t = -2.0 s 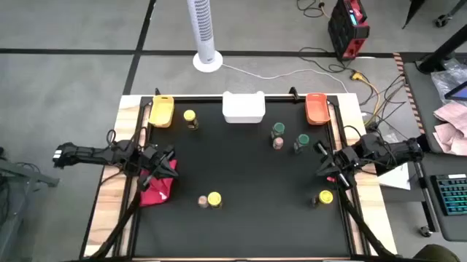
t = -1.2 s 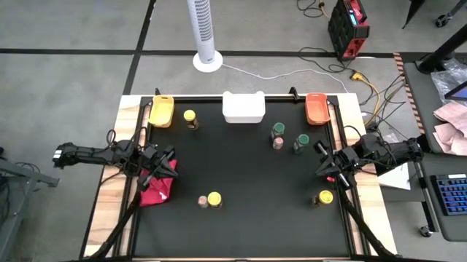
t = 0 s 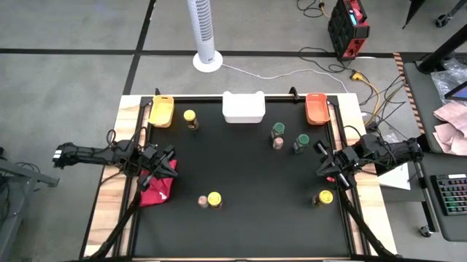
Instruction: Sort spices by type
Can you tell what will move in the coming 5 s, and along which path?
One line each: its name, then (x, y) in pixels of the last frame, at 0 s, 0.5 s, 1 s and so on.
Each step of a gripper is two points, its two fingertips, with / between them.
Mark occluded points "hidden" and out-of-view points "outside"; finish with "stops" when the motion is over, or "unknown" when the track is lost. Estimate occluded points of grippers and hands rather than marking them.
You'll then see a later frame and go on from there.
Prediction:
left gripper: (179, 175)/(178, 176) (179, 175)/(178, 176) (179, 175)/(178, 176) (179, 175)/(178, 176) (179, 175)/(178, 176) (179, 175)/(178, 176) (178, 173)/(177, 175) (174, 165)/(173, 167) (174, 154)/(174, 156) (190, 148)/(190, 149) (204, 145)/(204, 146)
right gripper: (316, 174)/(315, 172) (316, 174)/(315, 172) (316, 174)/(315, 172) (303, 160)/(303, 158) (292, 146)/(292, 145) (285, 138)/(285, 136) (281, 135)/(281, 133) (280, 136)/(280, 130) (275, 138)/(276, 126) stops

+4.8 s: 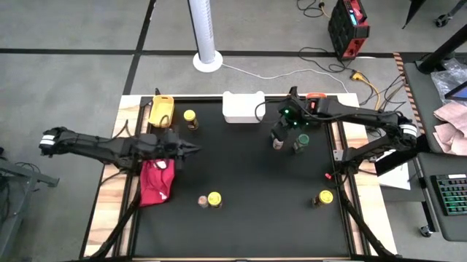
green-lidded spice jar: hidden (277, 131) (277, 131) (277, 131) (276, 128) hidden (254, 103) stops
left gripper: (202, 147)/(202, 148) (206, 142)/(206, 143) (203, 141)/(203, 142) (200, 137)/(200, 138) (199, 134)/(199, 136) (201, 137)/(201, 138) (201, 138)/(201, 140) (191, 135)/(191, 136) (180, 132)/(180, 133) (173, 130)/(173, 131) (173, 130)/(173, 131)
right gripper: (273, 137)/(277, 124) (272, 136)/(281, 125) (273, 136)/(281, 126) (273, 134)/(281, 126) (273, 130)/(280, 123) (266, 117)/(274, 111) (250, 103)/(258, 97) (249, 99)/(259, 94) (251, 97)/(261, 93) stops

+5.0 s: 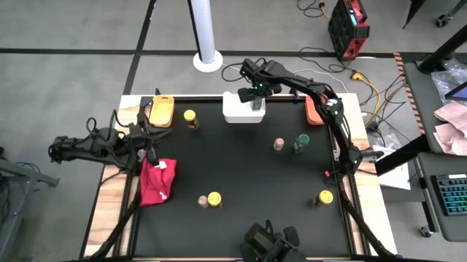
left gripper: (173, 130)/(173, 131) (173, 130)/(173, 131) (173, 130)/(173, 131) (173, 130)/(173, 131) (173, 130)/(173, 131) (179, 134)/(179, 135) (189, 136)/(189, 137) (197, 138)/(197, 139) (200, 138)/(200, 139) (199, 134)/(199, 135) (194, 127)/(195, 129)
right gripper: (252, 100)/(262, 97) (252, 100)/(262, 97) (252, 99)/(262, 96) (250, 100)/(264, 95) (250, 94)/(265, 89) (250, 108)/(262, 99) (263, 130)/(269, 119) (271, 145)/(271, 132) (268, 146)/(264, 137) (262, 150)/(258, 144) (260, 153)/(254, 147)

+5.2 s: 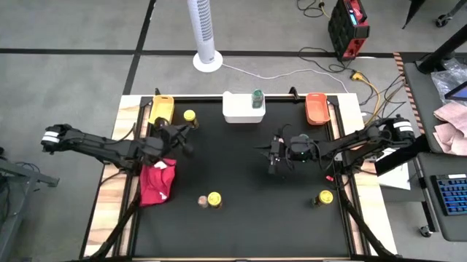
yellow-lidded spice jar: (191, 120) (191, 120) (191, 120) (191, 120) (191, 120) (191, 120) (194, 121) (208, 126) (225, 146) (236, 148) (240, 149)
left gripper: (191, 124)/(193, 126) (182, 114)/(199, 122) (184, 113)/(200, 121) (185, 114)/(199, 121) (185, 114)/(199, 122) (186, 115)/(198, 122) (191, 116)/(199, 124) (207, 121)/(210, 131) (227, 141)/(225, 151) (239, 143)/(238, 154) (242, 143)/(242, 154)
right gripper: (259, 153)/(253, 147) (260, 152)/(255, 146) (260, 152)/(256, 146) (260, 152)/(256, 147) (260, 152)/(256, 147) (260, 152)/(256, 148) (260, 152)/(256, 147) (259, 152)/(255, 146) (255, 156)/(251, 146) (246, 160)/(243, 143) (244, 157)/(243, 143)

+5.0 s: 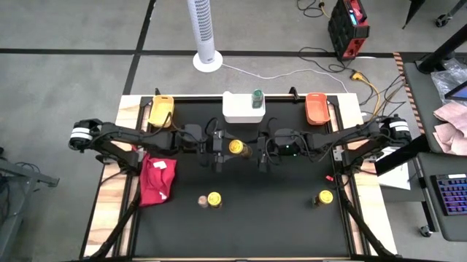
yellow-lidded spice jar: (240, 149) (239, 149) (250, 147) (254, 146) (252, 146) (252, 146) (252, 145) (252, 143) stops
left gripper: (242, 143)/(242, 154) (242, 142)/(240, 157) (235, 136)/(234, 153) (238, 135)/(237, 152) (247, 138)/(246, 155) (252, 140)/(251, 153) (253, 139)/(252, 151) stops
right gripper: (244, 157)/(243, 143) (243, 156)/(243, 146) (251, 154)/(251, 144) (253, 153)/(253, 143) (251, 153)/(251, 143) (251, 153)/(251, 143) (253, 152)/(254, 139) (255, 151)/(258, 135) (259, 149)/(260, 132) (252, 150)/(253, 133) (247, 149)/(249, 133)

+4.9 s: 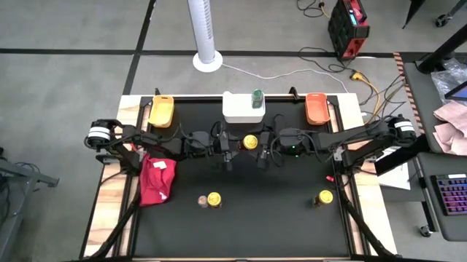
yellow-lidded spice jar: (248, 143) (252, 137) (261, 128) (289, 100) (312, 98) (312, 99) hidden hidden hidden hidden hidden
left gripper: (250, 138)/(250, 148) (248, 137)/(245, 151) (245, 135)/(240, 152) (235, 132)/(235, 148) (218, 124)/(220, 140) (215, 122)/(217, 137) (215, 123)/(217, 138) (215, 124)/(217, 138) (213, 124)/(216, 138) (209, 120)/(213, 135) (206, 119)/(210, 133)
right gripper: (247, 151)/(248, 134) (250, 144)/(252, 131) (258, 133)/(261, 123) (284, 105)/(290, 96) (308, 102)/(314, 93) (308, 103)/(314, 95) (309, 106)/(315, 97) stops

